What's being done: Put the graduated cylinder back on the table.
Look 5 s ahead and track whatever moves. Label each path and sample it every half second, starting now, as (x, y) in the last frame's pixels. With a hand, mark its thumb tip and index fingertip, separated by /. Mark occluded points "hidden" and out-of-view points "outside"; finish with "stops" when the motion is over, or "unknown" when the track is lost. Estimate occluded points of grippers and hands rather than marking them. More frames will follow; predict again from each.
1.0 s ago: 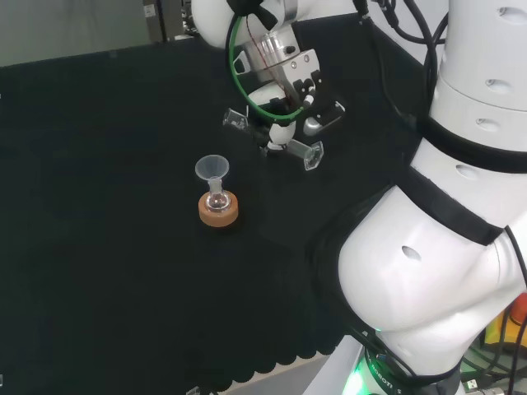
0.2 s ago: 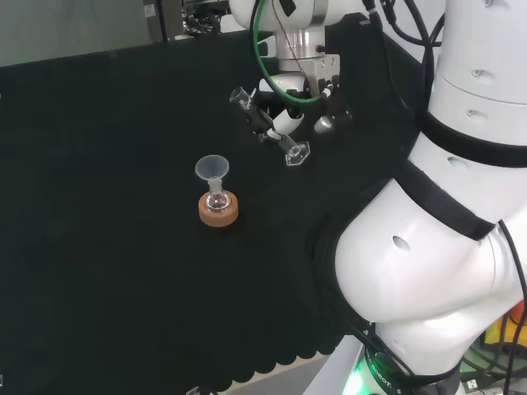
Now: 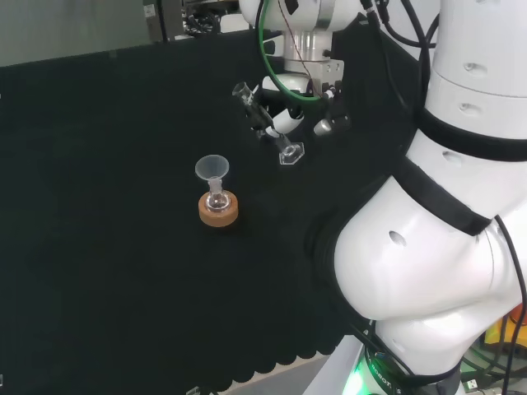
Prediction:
clear glass graduated cylinder: (267, 123) (261, 118) (251, 115) (244, 114) (243, 116) (243, 117) (245, 117) stops
white and black robot hand: (259, 131)/(253, 108) (254, 127)/(248, 105) (244, 124)/(239, 103) (236, 122)/(233, 102) (235, 125)/(232, 105) (234, 126)/(232, 106) (237, 127)/(233, 107) (242, 124)/(234, 103) (245, 119)/(237, 91) (262, 112)/(259, 79) (279, 104)/(281, 66)

